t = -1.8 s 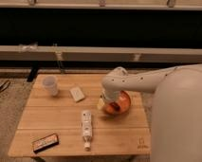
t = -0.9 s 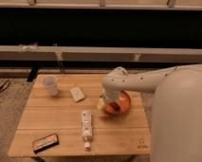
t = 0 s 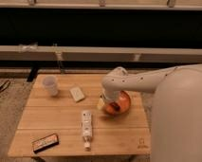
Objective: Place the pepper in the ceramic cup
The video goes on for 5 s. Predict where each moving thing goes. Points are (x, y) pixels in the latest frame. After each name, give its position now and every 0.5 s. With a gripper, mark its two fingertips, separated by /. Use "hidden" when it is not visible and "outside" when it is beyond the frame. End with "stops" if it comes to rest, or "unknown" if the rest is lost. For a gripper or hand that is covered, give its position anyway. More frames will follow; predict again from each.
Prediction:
dark red pepper: (113, 104) (113, 104) (113, 104) (113, 104) (113, 104) (113, 104) (113, 104) (113, 103) (113, 99) (105, 91) (91, 83)
robot's right gripper: (99, 109)/(115, 100) (99, 109)/(115, 99) (103, 102)/(120, 93) (105, 102)/(122, 93) (105, 104)/(121, 95) (105, 105)/(121, 97) (106, 106)/(121, 98) (110, 105)/(118, 101) (113, 101)/(114, 100) (105, 93)/(106, 92) (90, 85)/(91, 84)

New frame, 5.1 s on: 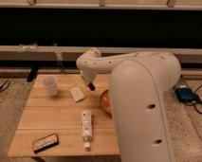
dark red pepper: (88, 82) (79, 77) (71, 74) (64, 73) (62, 74) (62, 74) (61, 71) (55, 70) (47, 70) (43, 74) (43, 76)
robot's right gripper: (88, 84)/(89, 84) (77, 79)/(78, 78) (69, 75)/(70, 74) (62, 75)/(63, 74) (61, 76)/(61, 75) (60, 76)/(61, 75) (60, 73)/(61, 72) (53, 70)/(54, 69) (44, 73)/(45, 72) (39, 76)/(40, 75) (38, 83)/(41, 74)

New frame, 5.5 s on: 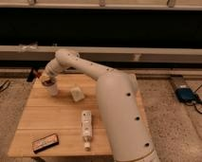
robot's right gripper: (39, 85)/(44, 73) (40, 84)/(46, 72) (42, 83)/(48, 71) (44, 81)/(51, 69) (47, 79)/(54, 67) (48, 79)/(55, 67) (48, 80)/(55, 68) (47, 81)/(54, 69) (47, 81)/(53, 68) (45, 80)/(52, 68) (45, 80)/(52, 67)

